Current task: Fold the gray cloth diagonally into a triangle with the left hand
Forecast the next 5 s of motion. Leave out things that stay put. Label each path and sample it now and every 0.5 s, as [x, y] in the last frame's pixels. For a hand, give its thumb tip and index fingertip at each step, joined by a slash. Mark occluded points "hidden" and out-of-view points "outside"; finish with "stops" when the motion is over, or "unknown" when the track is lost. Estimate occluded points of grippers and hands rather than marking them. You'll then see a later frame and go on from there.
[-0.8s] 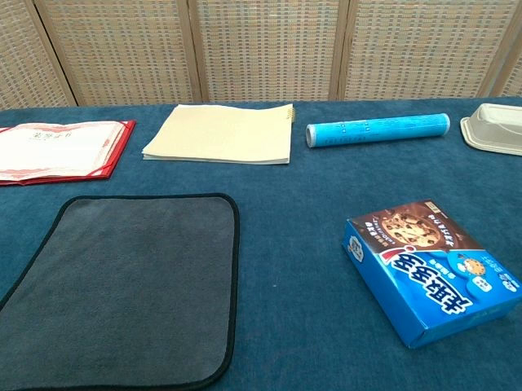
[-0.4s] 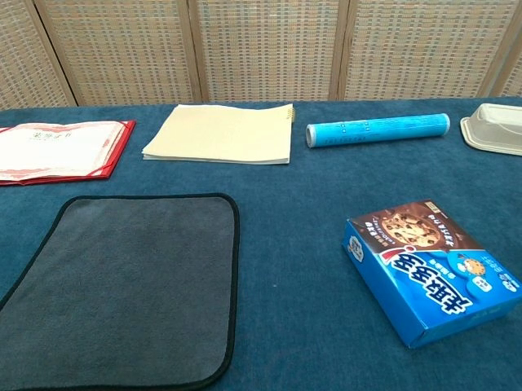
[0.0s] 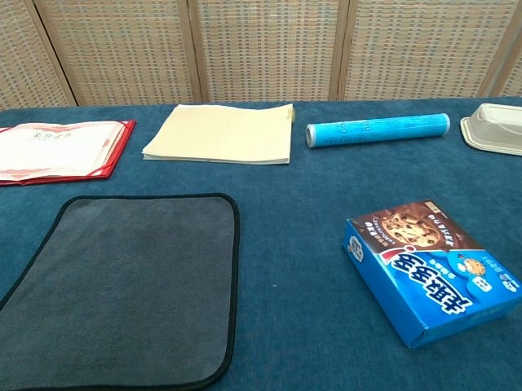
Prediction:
left robot hand: outside outside outside [0, 334]/[4, 288] [0, 339]/[24, 292] [0, 343]/[39, 296] [0, 348]/[45, 301] [0, 348]/[51, 304] [0, 349]/[48, 312] [0, 340]/[46, 308] [0, 334]/[37, 302]

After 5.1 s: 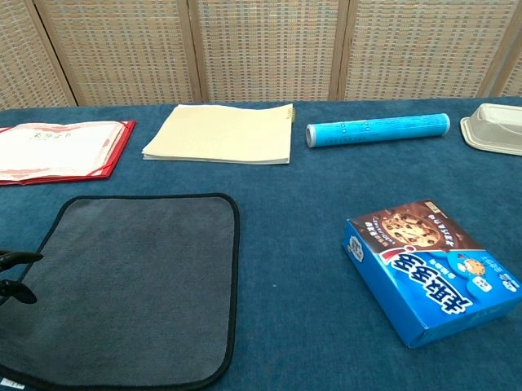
gray and green cloth: [120, 291] [120, 291] [120, 291] [120, 291] [131, 286] [144, 275] [159, 264] [165, 259] [169, 256] stops
left robot hand: [0, 334]/[33, 301] [0, 333]/[6, 323] [0, 334]/[0, 331] [0, 331]/[0, 327] [13, 299]/[12, 290] [75, 253]/[74, 244] [147, 212]/[146, 203] [184, 202]/[183, 193] [202, 199]/[200, 190] [203, 200]/[201, 192] [200, 196]/[205, 175]

